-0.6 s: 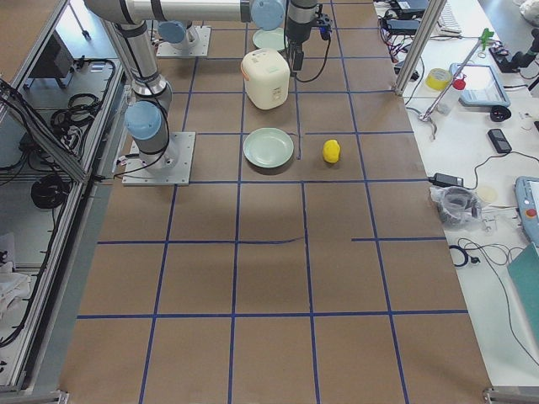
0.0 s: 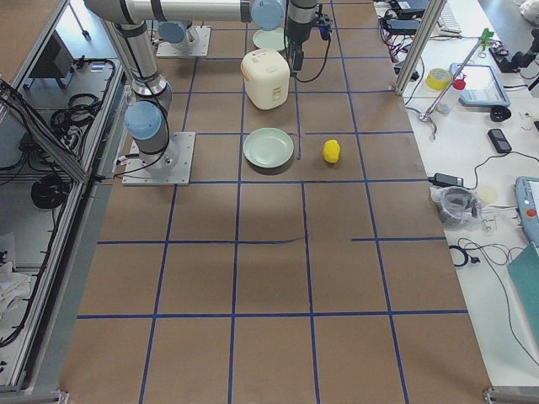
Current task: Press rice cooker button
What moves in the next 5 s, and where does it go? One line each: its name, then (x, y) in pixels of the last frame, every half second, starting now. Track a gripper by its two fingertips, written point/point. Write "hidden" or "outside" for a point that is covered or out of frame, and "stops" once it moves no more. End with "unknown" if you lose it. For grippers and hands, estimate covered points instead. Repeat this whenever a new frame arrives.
black robot gripper: (295, 72)/(297, 71) (295, 71)/(298, 70) (295, 70)/(298, 69) (293, 66)/(296, 65) (288, 58)/(291, 58) (283, 51)/(286, 51) (279, 55)/(282, 55) (275, 60)/(277, 60) (271, 64)/(274, 64) (270, 67)/(272, 67) (269, 69)/(271, 69)

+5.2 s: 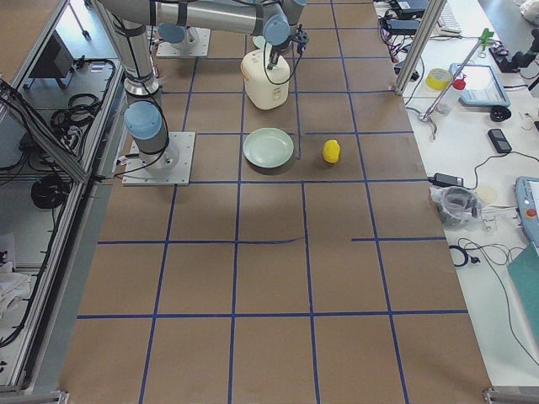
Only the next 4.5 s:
cream rice cooker lid: (264, 61) (261, 52) (259, 43) (256, 34) stops
black robot gripper: (269, 69)/(271, 69) (271, 61)/(274, 61) (274, 54)/(277, 54) (277, 46)/(279, 46) (285, 53)/(287, 53) (291, 60)/(294, 60) (290, 61)/(293, 61) (289, 62)/(292, 62) stops

